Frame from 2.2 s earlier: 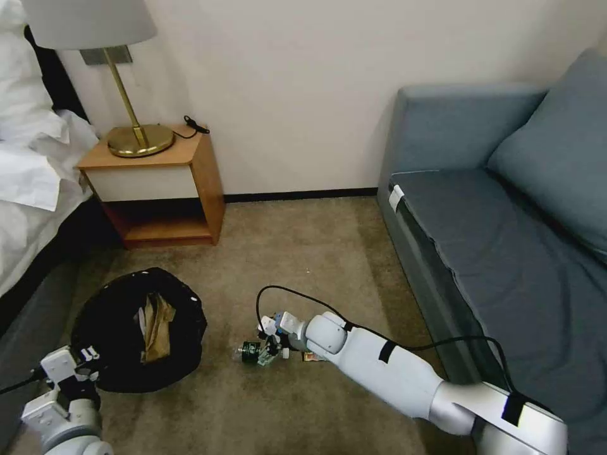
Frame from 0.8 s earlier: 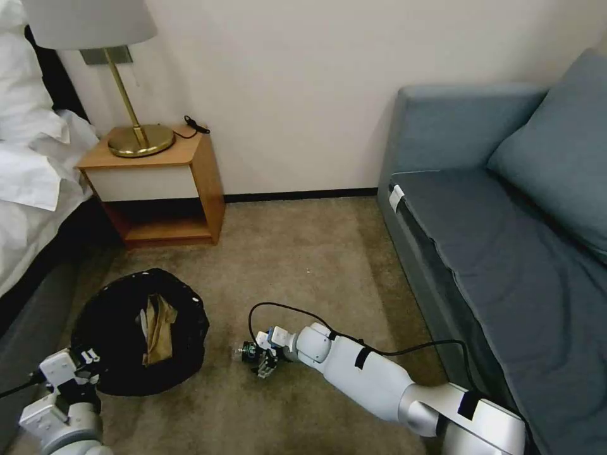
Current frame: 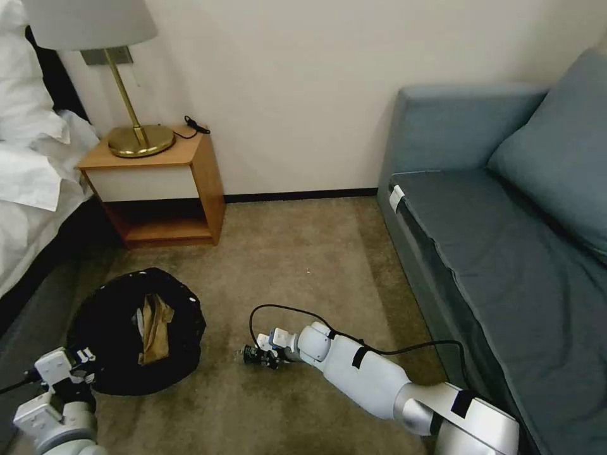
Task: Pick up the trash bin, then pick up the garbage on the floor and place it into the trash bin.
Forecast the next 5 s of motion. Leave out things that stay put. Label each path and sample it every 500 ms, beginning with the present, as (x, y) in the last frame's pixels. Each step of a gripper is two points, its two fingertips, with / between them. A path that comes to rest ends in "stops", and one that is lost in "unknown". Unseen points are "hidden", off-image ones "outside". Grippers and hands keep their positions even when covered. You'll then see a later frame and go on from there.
trash bin with black liner: (137, 331) (140, 332) (147, 335) (154, 333) (156, 332) (156, 333) (155, 333) (153, 335) (150, 337) (153, 341) (155, 344)
clear plastic bottle with green label: (265, 356) (266, 333) (267, 293) (202, 278) (145, 316) (148, 327) (151, 338) (153, 343) (154, 345) (157, 348) (158, 350)
robot's left gripper: (79, 336)/(80, 335) (79, 338)/(81, 337) (90, 339)/(92, 338) (99, 334)/(100, 334) (104, 333)/(106, 332) (105, 332)/(107, 332) (104, 335)/(106, 334) (93, 338)/(95, 337) (95, 338)/(97, 337) (99, 342)/(101, 341) (100, 345)/(102, 344)
robot's right gripper: (259, 351)/(257, 359) (264, 347)/(262, 354) (264, 290)/(259, 296) (205, 273)/(199, 281) (149, 310)/(142, 320) (155, 305)/(147, 317) (173, 303)/(149, 335) (225, 293)/(202, 332) (301, 312)/(286, 348) (331, 331)/(318, 364) (350, 330)/(336, 359)

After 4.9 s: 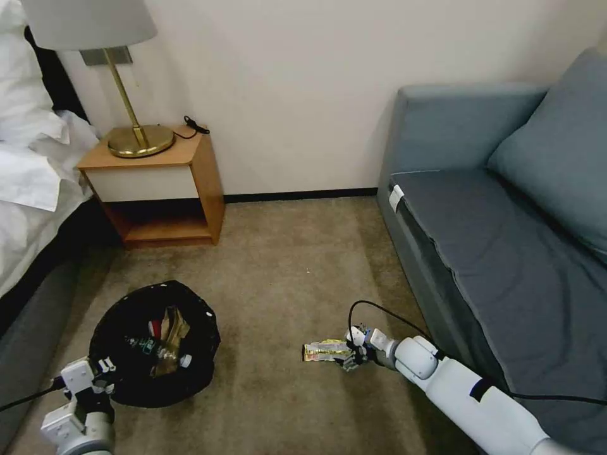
trash bin with black liner: (155, 344) (155, 345) (154, 345) (153, 346) (150, 348) (154, 350) (162, 344) (168, 339) (174, 334) (175, 327) (164, 319)
clear plastic bottle with green label: (158, 350) (158, 351) (158, 351) (156, 352) (155, 353) (157, 355) (165, 349) (173, 344) (181, 340) (184, 334) (175, 325)
gold snack wrapper: (335, 351) (335, 351) (335, 347) (335, 355) (331, 353) (319, 337) (273, 293) (241, 305) (208, 317) (179, 325) (166, 319)
robot's left gripper: (100, 345)/(102, 344) (99, 346)/(101, 345) (98, 345)/(100, 345) (97, 347)/(98, 346) (94, 350)/(96, 349) (98, 351)/(100, 350) (109, 343)/(111, 342) (127, 330)/(129, 329) (134, 327)/(136, 326) (127, 327)/(128, 326) (108, 327)/(109, 326)
robot's right gripper: (349, 329)/(335, 358) (355, 337)/(341, 364) (353, 344)/(346, 357) (349, 355)/(349, 355) (345, 358)/(345, 358) (333, 348)/(333, 348) (277, 301)/(277, 301) (203, 320)/(203, 320) (203, 329)/(202, 331) (211, 306)/(194, 323) (281, 243)/(253, 255)

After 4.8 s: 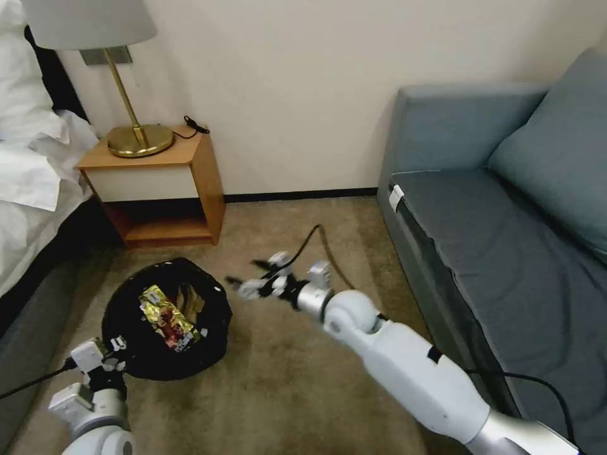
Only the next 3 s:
trash bin with black liner: (167, 319) (161, 317) (158, 322) (157, 332) stops
gold snack wrapper: (169, 318) (163, 321) (160, 325) (159, 331) stops
robot's left gripper: (115, 324)/(116, 324) (110, 335)/(111, 334) (112, 353)/(112, 352) (104, 365)/(119, 347) (48, 333)/(104, 307) (67, 310)/(128, 295) (77, 308)/(138, 295)
robot's right gripper: (252, 263)/(226, 279) (307, 251)/(279, 262) (317, 256)/(290, 267) (317, 259)/(290, 271) (339, 264)/(309, 273) (364, 275)/(332, 283) (373, 276)/(340, 283)

